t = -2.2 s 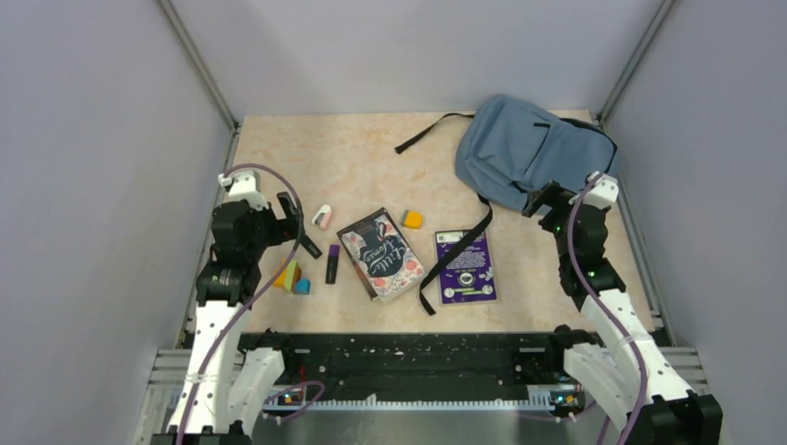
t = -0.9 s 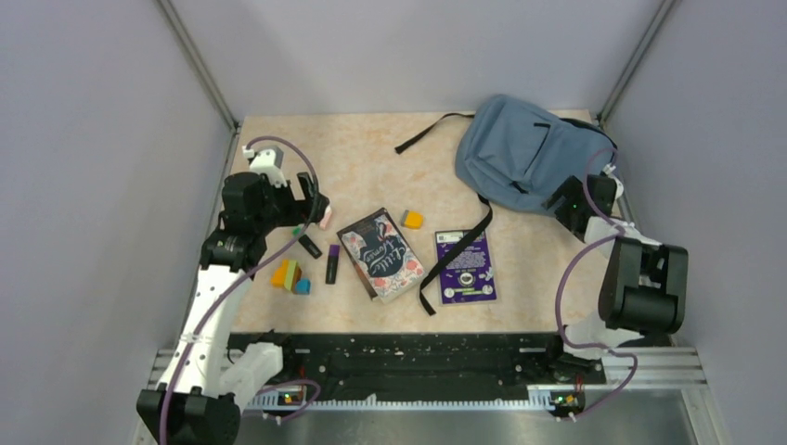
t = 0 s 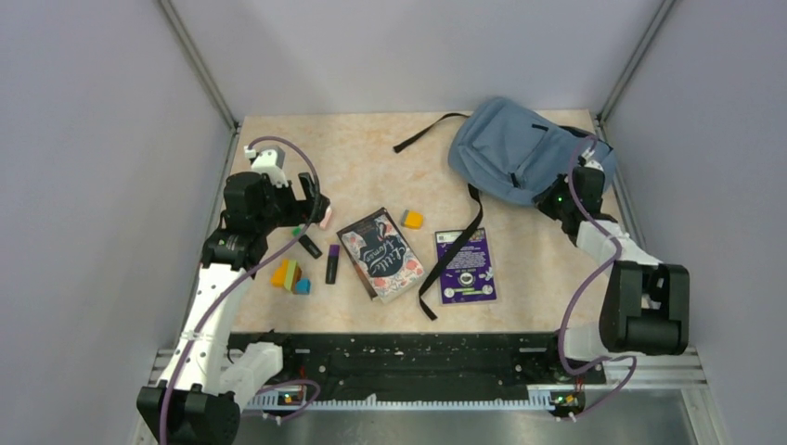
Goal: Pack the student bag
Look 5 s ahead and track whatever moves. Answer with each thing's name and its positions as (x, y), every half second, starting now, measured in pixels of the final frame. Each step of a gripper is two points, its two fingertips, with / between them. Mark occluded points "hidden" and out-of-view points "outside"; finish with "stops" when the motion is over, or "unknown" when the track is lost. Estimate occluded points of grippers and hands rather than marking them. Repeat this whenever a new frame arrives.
blue-grey backpack: (526, 154) (495, 166) (463, 183) (460, 193) (465, 194) (465, 194) (463, 183) (452, 180) (426, 211) (418, 222) (414, 227)
robot's left gripper: (294, 203)/(327, 200) (293, 203)/(326, 201) (295, 203)/(328, 202) (336, 211)/(367, 211) (371, 206)/(400, 204) (382, 202)/(411, 200) (407, 198)/(407, 198) (398, 170)/(398, 170) (362, 232)/(362, 232) (326, 226)/(350, 230) (376, 199)/(401, 205)
robot's right gripper: (535, 199)/(535, 199) (493, 212)/(493, 212) (456, 237)/(456, 237) (476, 241)/(480, 241) (477, 238)/(509, 242) (495, 232)/(529, 240) (499, 238)/(499, 238) (487, 226)/(488, 226) (473, 242)/(499, 241) (478, 223)/(510, 226) (471, 229)/(503, 232)

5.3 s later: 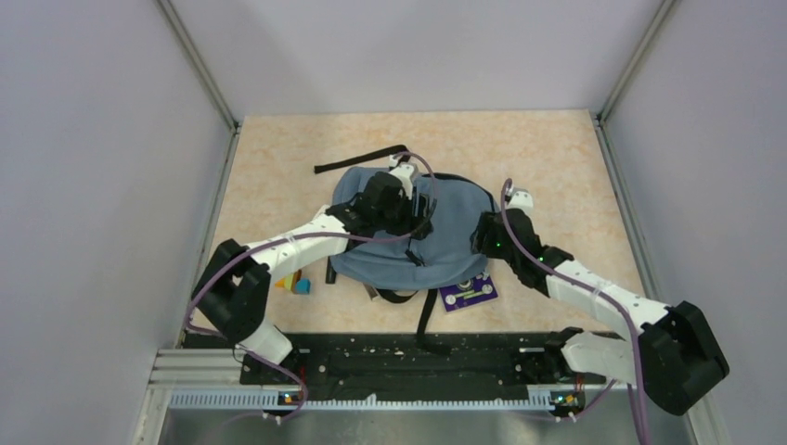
robot's left gripper: (405, 222)/(431, 228) (410, 228)/(432, 233) (421, 228)/(421, 228) (427, 230)/(427, 230) (428, 230)/(428, 230) (428, 230)/(428, 230) (428, 230)/(428, 230) (428, 230)/(428, 230) (426, 227)/(426, 227) (424, 221)/(424, 221) (421, 219)/(421, 219)
robot's right gripper: (473, 237)/(493, 239) (476, 246)/(482, 247) (475, 243)/(502, 245) (447, 235)/(469, 224) (420, 269)/(433, 256) (421, 273)/(429, 265) (425, 268)/(428, 266) (427, 267)/(427, 266) (436, 259)/(436, 259) (450, 252)/(450, 252) (468, 243)/(468, 243)

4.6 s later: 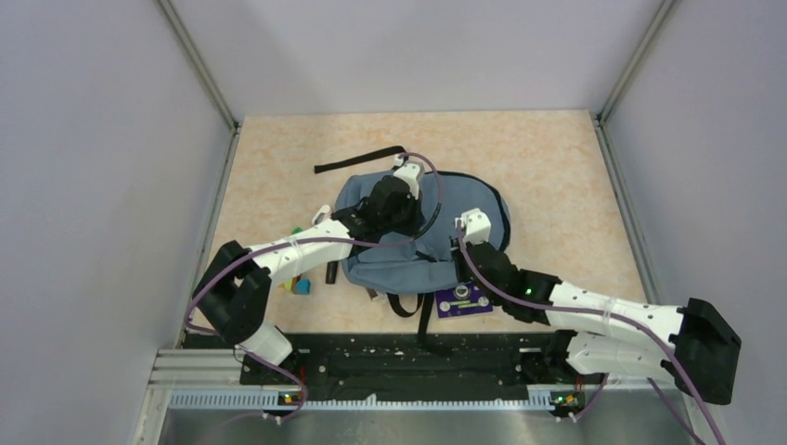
robot's left gripper: (423, 220)/(423, 220) (421, 220)/(421, 220) (419, 223)/(419, 223) (418, 223)/(418, 223) (418, 224)/(418, 224) (419, 225)/(419, 225) (417, 208)/(441, 230) (461, 219)/(482, 245) (469, 221)/(491, 245) (486, 240)/(488, 242) (479, 246)/(479, 246)
robot's right gripper: (454, 251)/(454, 251) (472, 243)/(472, 243) (479, 239)/(479, 239) (488, 232)/(488, 232) (490, 228)/(490, 228) (505, 219)/(505, 219) stops

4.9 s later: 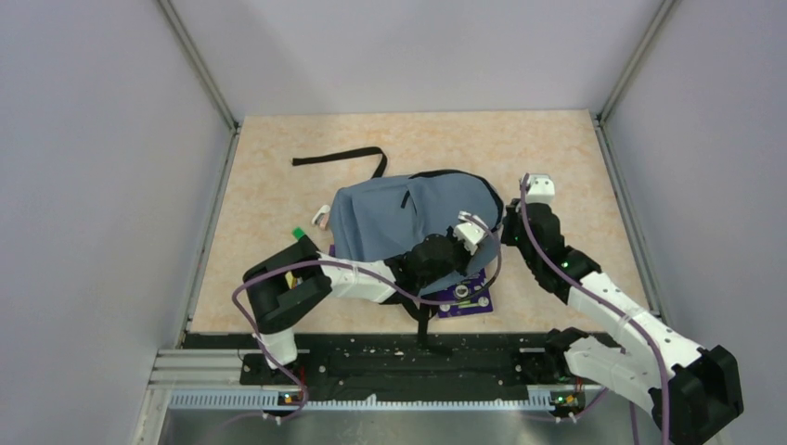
blue-grey backpack: (414, 234) (412, 236) (407, 238) (405, 242) (407, 248) (408, 248) (411, 246) (415, 242) (409, 244) stops
purple book: (461, 279) (461, 279) (459, 283) (449, 297) stops
robot's left gripper: (482, 244)/(482, 244) (469, 252)/(469, 252) (457, 261)/(457, 261) (452, 282)/(452, 282) (458, 255)/(469, 277) (468, 245)/(487, 264) (482, 248)/(491, 256) (494, 238)/(494, 238) (475, 249)/(475, 249) (445, 245)/(445, 245) (443, 243)/(443, 243)
robot's right gripper: (507, 218)/(507, 218) (506, 218)/(506, 218) (505, 217)/(505, 217) (502, 217)/(502, 217) (502, 213)/(502, 213) (503, 210)/(503, 210) (504, 211)/(504, 211) (513, 192)/(513, 192) (497, 195)/(497, 195) (488, 189)/(488, 189) (488, 179)/(500, 181)

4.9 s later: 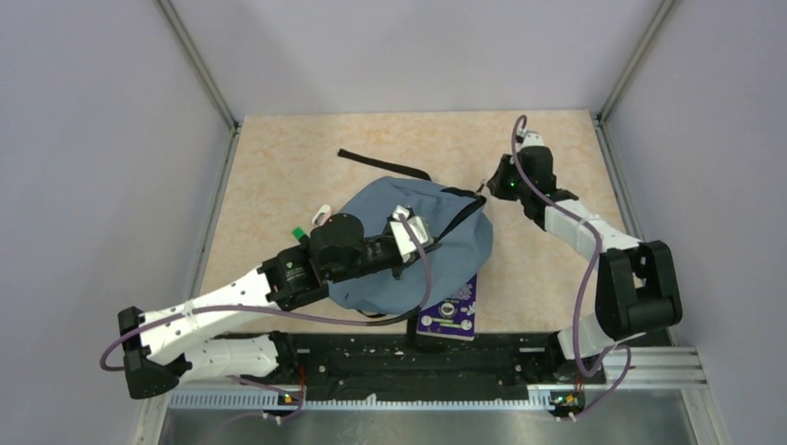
robot's left gripper: (440, 243)/(440, 243) (461, 252)/(467, 264) (454, 242)/(470, 261) (450, 254)/(467, 271) (459, 263)/(476, 285) (461, 271)/(467, 278) (466, 263)/(468, 266) (461, 260)/(468, 267) (459, 265)/(469, 276) (457, 270)/(461, 274) (458, 276)/(458, 276)
robot's right gripper: (489, 183)/(492, 184) (490, 209)/(519, 217) (490, 236)/(516, 245) (489, 253)/(511, 262) (489, 255)/(511, 265) stops

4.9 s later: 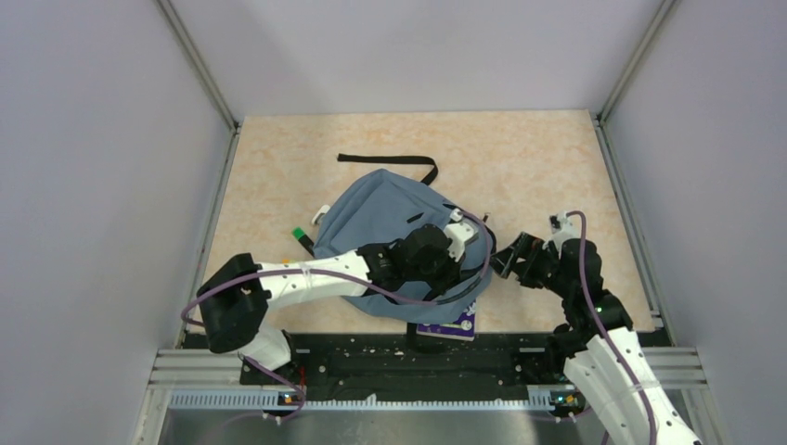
blue-grey backpack: (403, 247) (407, 246) (409, 245) (412, 238) (414, 225) (416, 217) (413, 217) (413, 218) (413, 218) (413, 219) (407, 215)
robot's left gripper: (460, 279)/(460, 279) (438, 233)/(438, 233) (424, 221)/(424, 221) (412, 202)/(412, 202) (364, 172)/(364, 172) (352, 183)/(352, 183) (360, 182)/(360, 182) stops
robot's right gripper: (486, 258)/(509, 265) (482, 258)/(505, 264) (462, 264)/(484, 269) (483, 251)/(483, 252) (516, 210)/(516, 210) (513, 202)/(513, 202) (505, 194)/(531, 203) (459, 252)/(477, 252) (432, 289)/(444, 285) (422, 283)/(432, 281) (409, 272)/(420, 272)

